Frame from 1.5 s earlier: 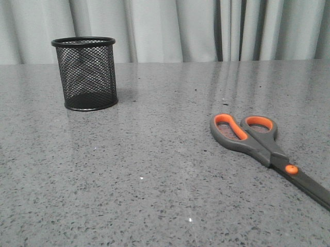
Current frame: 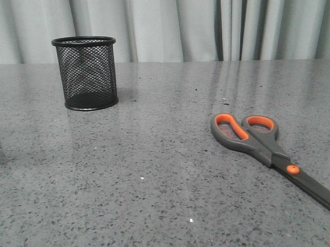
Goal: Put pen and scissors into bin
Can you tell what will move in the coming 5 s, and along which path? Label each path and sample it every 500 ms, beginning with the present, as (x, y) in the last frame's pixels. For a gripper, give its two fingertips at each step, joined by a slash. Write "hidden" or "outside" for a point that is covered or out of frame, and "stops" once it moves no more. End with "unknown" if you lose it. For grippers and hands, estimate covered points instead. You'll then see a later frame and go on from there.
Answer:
pink pen with clear cap: hidden hidden hidden hidden hidden (94, 11) (95, 19) (85, 56) (84, 64) (87, 64) (87, 64)
robot's right gripper: outside outside outside outside outside outside outside outside outside (241, 105)/(287, 92) (229, 154)/(274, 141)

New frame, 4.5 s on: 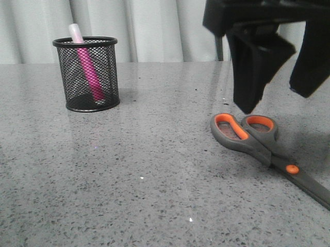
pink pen with clear cap: (87, 64) (87, 64) (87, 64) (87, 64) (87, 64) (91, 63) (96, 61) stops
gray and orange scissors: (267, 151) (267, 151) (267, 150) (205, 45) (111, 5) (94, 14) (98, 29) (101, 39) stops
black mesh bin: (88, 74) (88, 74) (88, 74) (88, 74) (88, 74) (91, 73) (94, 72) stops
robot's right gripper: (241, 105)/(287, 92) (229, 154)/(274, 141) (243, 156)/(274, 149) (195, 59)/(212, 58) outside (76, 21)/(90, 24) (71, 24)/(96, 28) outside outside stops

